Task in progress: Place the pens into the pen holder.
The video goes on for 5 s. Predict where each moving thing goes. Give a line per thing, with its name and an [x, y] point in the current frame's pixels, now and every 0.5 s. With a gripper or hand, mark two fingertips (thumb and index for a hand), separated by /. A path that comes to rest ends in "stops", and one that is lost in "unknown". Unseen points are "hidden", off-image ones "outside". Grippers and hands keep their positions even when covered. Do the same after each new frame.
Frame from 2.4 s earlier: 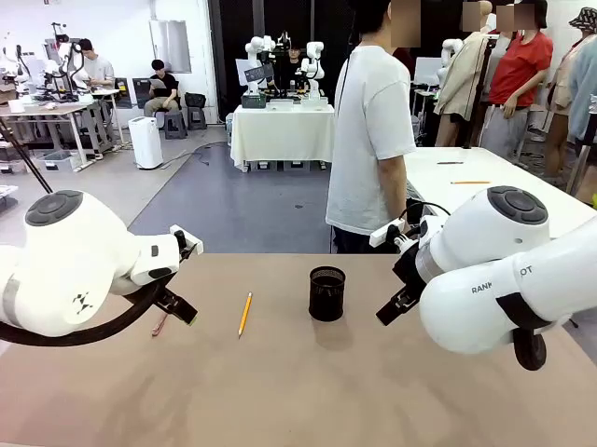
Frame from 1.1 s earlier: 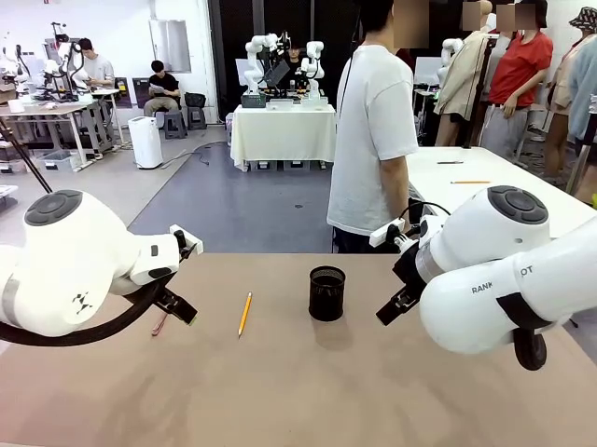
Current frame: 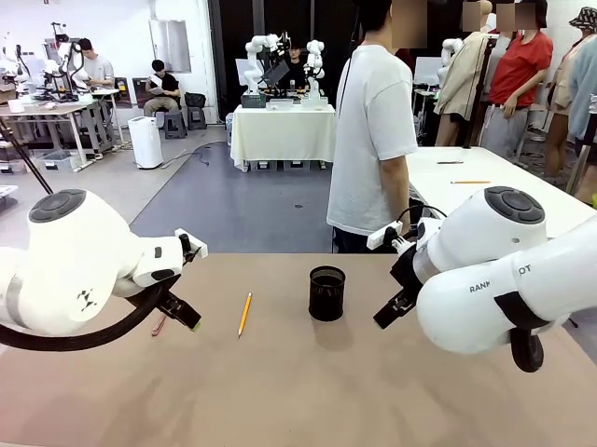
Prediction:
robot's left gripper: [194, 326]/[165, 306] [195, 325]/[172, 309] [180, 284]/[166, 270] [169, 254]/[156, 240] [171, 252]/[157, 238] [168, 238]/[156, 225] [155, 203]/[145, 194] [143, 182]/[134, 174] [130, 182]/[125, 168] stops
robot's right gripper: [407, 302]/[378, 324] [388, 311]/[360, 330] [398, 276]/[377, 291] [414, 230]/[396, 245] [415, 226]/[397, 242] [423, 212]/[412, 223] [457, 176]/[454, 188] [479, 153]/[475, 166] [491, 146]/[487, 158] stops

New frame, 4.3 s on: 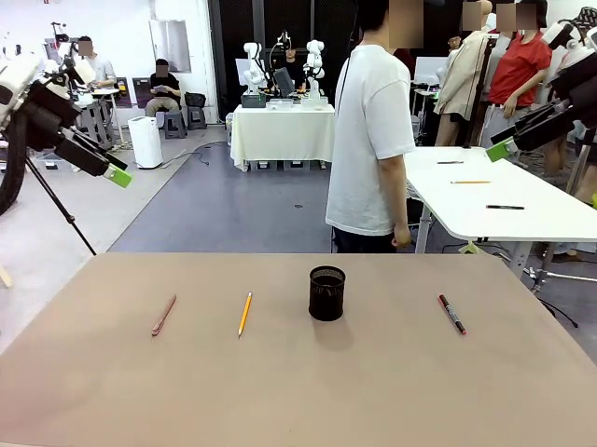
dark red pen: [451, 163] [451, 163] [451, 163] [451, 163] [451, 163] [451, 163] [453, 153] [456, 142] [430, 150] [428, 151] [432, 160]
hand on the left: [410, 242]/[403, 248] [410, 242]/[403, 248] [411, 242]/[404, 248] [411, 242]/[404, 248] [408, 244]/[399, 250] [401, 246]/[393, 251] [409, 235]/[401, 242] [416, 224]/[409, 233] [441, 155]/[443, 164] [436, 150]/[437, 159] [437, 159]/[437, 168]
hand on the right: outside outside outside outside [421, 157]/[428, 157] [439, 158]/[451, 160] [444, 151]/[453, 151] [450, 143]/[456, 142] [432, 146]/[437, 146] [423, 147]/[427, 149] [440, 162]/[447, 164]
robot's left gripper: [128, 183]/[125, 169] [128, 184]/[125, 170] [128, 183]/[125, 169] [128, 183]/[125, 169] [128, 185]/[125, 171] [133, 228]/[119, 212] [165, 260]/[140, 244] [165, 260]/[140, 244] [186, 270]/[156, 256] [224, 285]/[190, 273] [253, 297]/[218, 290]

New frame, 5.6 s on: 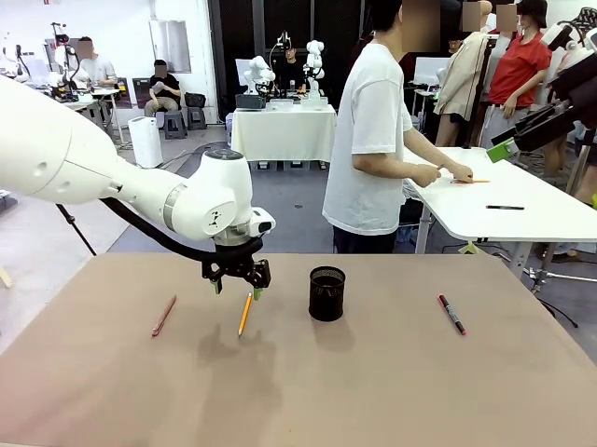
yellow pencil: [245, 315] [245, 315] [245, 315] [245, 315] [246, 314] [245, 310] [234, 293] [219, 278] [229, 265] [250, 247] [250, 235]
yellow pencil: [470, 183] [467, 167] [441, 150] [430, 152] [423, 148] hidden hidden [419, 143] [416, 142] [416, 147] [398, 156]
dark red pen: [436, 170] [443, 167] [436, 152] [429, 153] [425, 146] hidden hidden [423, 142] [416, 143] [417, 147] [401, 157]
black pen: [505, 208] [505, 208] [505, 208] [505, 208] [505, 208] [505, 208] [493, 186] [416, 146] [410, 147] [410, 149] [398, 157]
hand on the left: [438, 170]/[437, 178] [448, 167]/[450, 176] [445, 153]/[448, 161] [438, 150]/[439, 158] [462, 173]/[464, 179] [501, 208]/[511, 207] [490, 193]/[499, 187] [420, 144]/[422, 153] [413, 143]/[414, 152] [415, 146]/[415, 154] [400, 155]/[402, 162]
hand on the right: [462, 180]/[471, 182] [457, 168]/[464, 168] [431, 149]/[435, 151] outside outside outside outside [415, 141]/[420, 142] [411, 142]/[417, 143] [408, 145]/[413, 148] [397, 154]/[402, 160]
robot's left gripper: [257, 298]/[222, 291] [263, 304]/[228, 299] [266, 309]/[231, 307] [260, 309]/[242, 309] [251, 310]/[248, 310] [249, 306]/[246, 306] [239, 289]/[236, 289] [227, 273]/[224, 273] [238, 257]/[236, 257] [258, 237]/[257, 237] [256, 213]/[255, 213]

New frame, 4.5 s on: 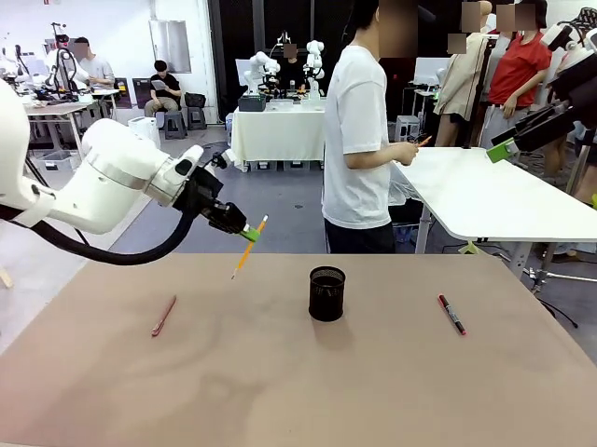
yellow pencil: [250, 247] [250, 235] [251, 223] [249, 203] [206, 184] [174, 166] [168, 159] stops
yellow pencil: [416, 147] [398, 156] [381, 165] [338, 182] [308, 219] [309, 255] [312, 274] stops
dark red pen: [417, 147] [401, 157] [385, 167] [363, 188] [368, 193] [376, 195] [370, 198] [352, 201] [341, 223] [332, 251] [324, 278]
black pen: [410, 149] [398, 157] [385, 165] [366, 187] [367, 195] [375, 198] [369, 198] [367, 198] [363, 197] [359, 196] [354, 195]
hand on the left: [415, 146]/[415, 154] [400, 155]/[402, 162] [385, 163]/[388, 170] [331, 171]/[331, 181] [302, 201]/[299, 209] [311, 249]/[309, 259] [334, 212]/[331, 227] [347, 193]/[348, 202] [350, 190]/[351, 198] stops
hand on the right: [408, 145]/[413, 148] [397, 154]/[402, 160] [386, 162]/[390, 172] [363, 182]/[360, 194] [368, 186]/[362, 198] [376, 188]/[370, 199] [370, 192]/[362, 204] [364, 194]/[360, 208] [362, 194]/[358, 206] [361, 194]/[356, 204] [360, 194]/[354, 201]
robot's left gripper: [258, 237]/[257, 237] [256, 213]/[255, 213] [256, 214]/[255, 214] [253, 194]/[252, 194] [210, 176]/[211, 175] [173, 154]/[173, 153] [170, 149]/[170, 148] stops

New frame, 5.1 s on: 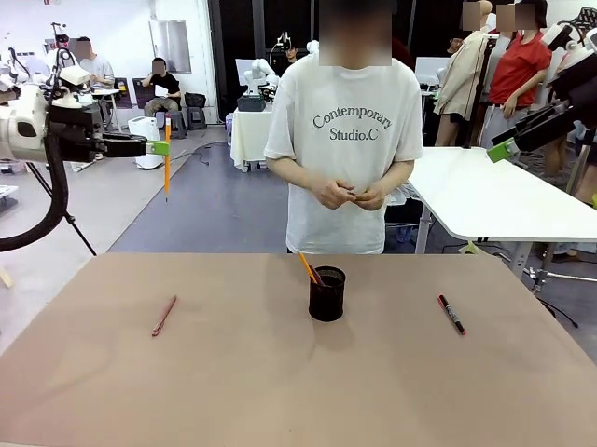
yellow pencil: [168, 158] [168, 158] [168, 158] [168, 158] [168, 159] [171, 161] [182, 162] [229, 161] [250, 163] [262, 163] [268, 166]
black pen: [354, 195] [341, 226] [328, 258] [321, 278] stops
hand on the left: [353, 188]/[354, 197] [338, 210]/[334, 219] [324, 233]/[315, 240] [318, 244]/[308, 251] [323, 241]/[317, 249] outside outside outside outside outside outside
hand on the right: [360, 194]/[354, 200] [373, 212]/[371, 220] [387, 231]/[389, 240] [397, 244]/[402, 252] [401, 248]/[409, 254] outside outside outside outside outside outside
robot's left gripper: [170, 149]/[170, 149] [170, 149]/[170, 149] [170, 149]/[170, 149] [170, 149]/[170, 149] [170, 149]/[170, 149] [170, 149]/[170, 149] [183, 152]/[184, 152] [230, 150]/[229, 149] [258, 151]/[257, 150] [262, 154]/[262, 153] [265, 156]/[264, 155]

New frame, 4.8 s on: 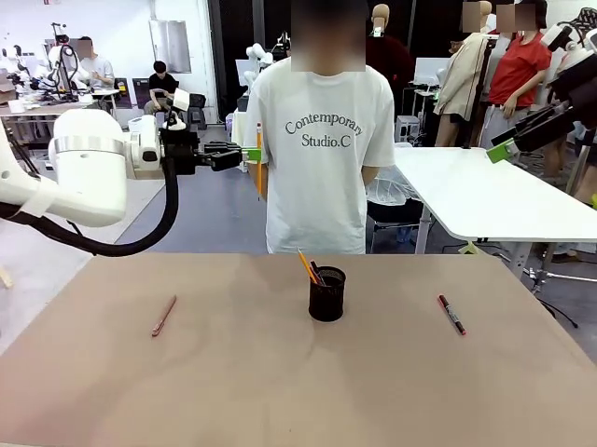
yellow pencil: [259, 161] [282, 174] [312, 201] [332, 225] [336, 243] [337, 249] [334, 255] [328, 263] [321, 272] [317, 278] [317, 280]
robot's left gripper: [261, 154]/[261, 153] [284, 167]/[284, 165] [315, 195]/[315, 194] [336, 216]/[335, 215] [340, 239]/[339, 238] [341, 237]/[340, 235] [340, 248]/[340, 246] [340, 257]/[340, 255] [341, 258]/[341, 255] [344, 257]/[340, 242] [342, 244]/[336, 222]

